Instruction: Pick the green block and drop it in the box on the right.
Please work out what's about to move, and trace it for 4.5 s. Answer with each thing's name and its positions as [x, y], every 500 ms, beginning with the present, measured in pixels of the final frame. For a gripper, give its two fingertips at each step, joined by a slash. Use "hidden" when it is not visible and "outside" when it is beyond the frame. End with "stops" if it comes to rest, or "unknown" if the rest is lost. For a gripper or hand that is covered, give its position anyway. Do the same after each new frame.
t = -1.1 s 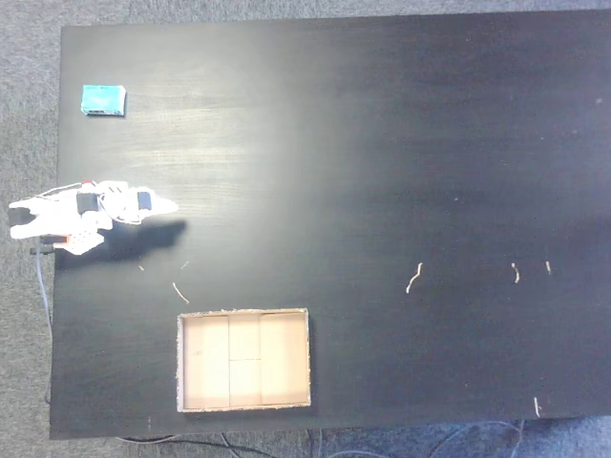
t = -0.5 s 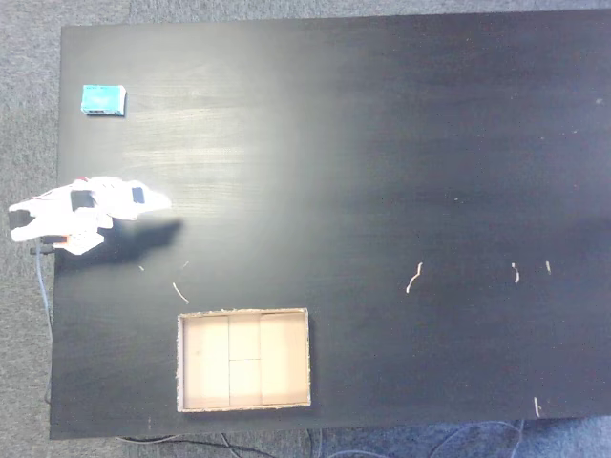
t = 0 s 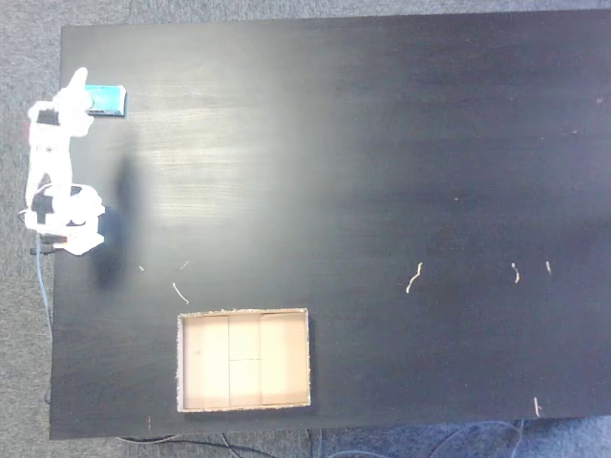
teal green block: [103, 100] [103, 101] [132, 153] [203, 282] [226, 323] [237, 343] [246, 359] stops
gripper: [90, 112]/[89, 77] [108, 123]/[111, 92] [129, 108]/[132, 90] [208, 299]/[220, 295] [219, 364]/[233, 366] [214, 310]/[240, 312] [175, 215]/[175, 215] [178, 204]/[178, 204] [178, 201]/[178, 201] [178, 209]/[178, 209]

